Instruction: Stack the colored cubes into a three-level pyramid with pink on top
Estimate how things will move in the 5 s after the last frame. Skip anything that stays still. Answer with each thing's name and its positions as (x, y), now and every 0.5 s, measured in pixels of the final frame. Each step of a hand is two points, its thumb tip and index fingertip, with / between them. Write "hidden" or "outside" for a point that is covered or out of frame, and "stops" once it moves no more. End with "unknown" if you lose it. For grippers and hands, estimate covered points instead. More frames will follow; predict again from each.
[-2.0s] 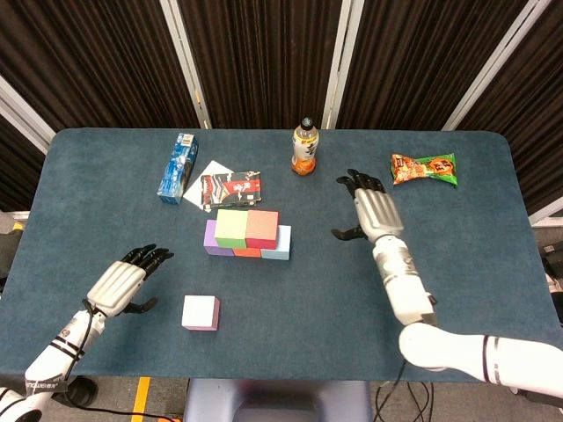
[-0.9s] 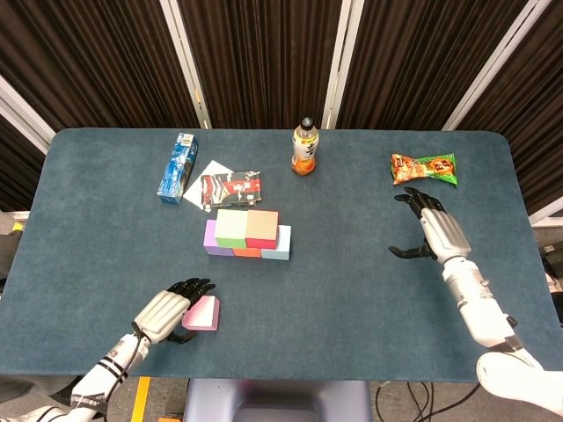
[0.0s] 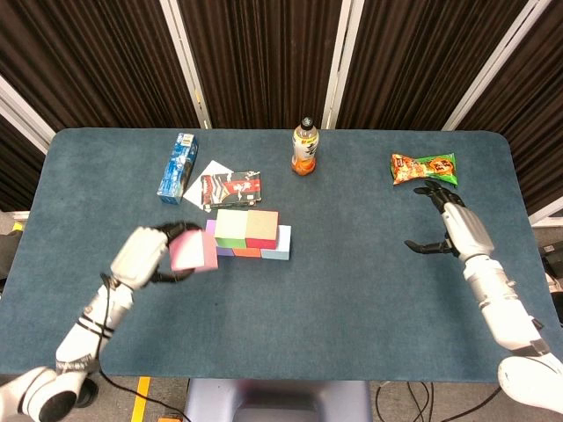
pink cube: (194, 251) (219, 212) (238, 216) stops
left robot hand: (192, 272)/(201, 229) (219, 228)/(230, 188) (237, 230)/(254, 195) (244, 231)/(262, 197) (246, 231)/(265, 198) (246, 230)/(263, 197) (244, 229)/(260, 196) (244, 229)/(260, 196) (244, 229)/(261, 195) (243, 229)/(262, 188) (239, 229)/(260, 182)
right robot hand: (406, 242)/(414, 190) (417, 242)/(428, 189) (419, 242)/(430, 190) (422, 241)/(434, 191) (425, 241)/(437, 191) (426, 241)/(438, 191) stops

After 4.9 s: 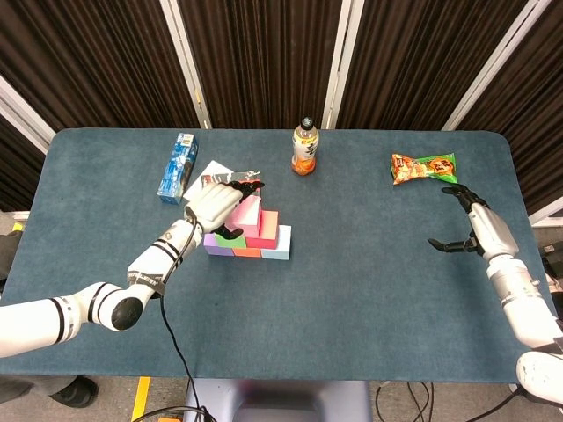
left robot hand: (242, 230)/(264, 185) (227, 225)/(243, 173) (176, 249)/(182, 199) (178, 261)/(179, 240) (194, 261)/(194, 248) (196, 259)/(194, 244) (206, 260)/(203, 244) (212, 261)/(206, 244) (213, 261)/(207, 244) (205, 260)/(202, 242) (164, 255)/(161, 230)
right robot hand: (428, 239)/(442, 190) (428, 238)/(442, 185) (410, 247)/(415, 201) (362, 243)/(353, 223) (326, 246)/(316, 238) (311, 247)/(303, 239) (303, 245)/(294, 236) (299, 245)/(292, 236) (299, 245)/(294, 235) (312, 241)/(302, 230) (354, 235)/(347, 213)

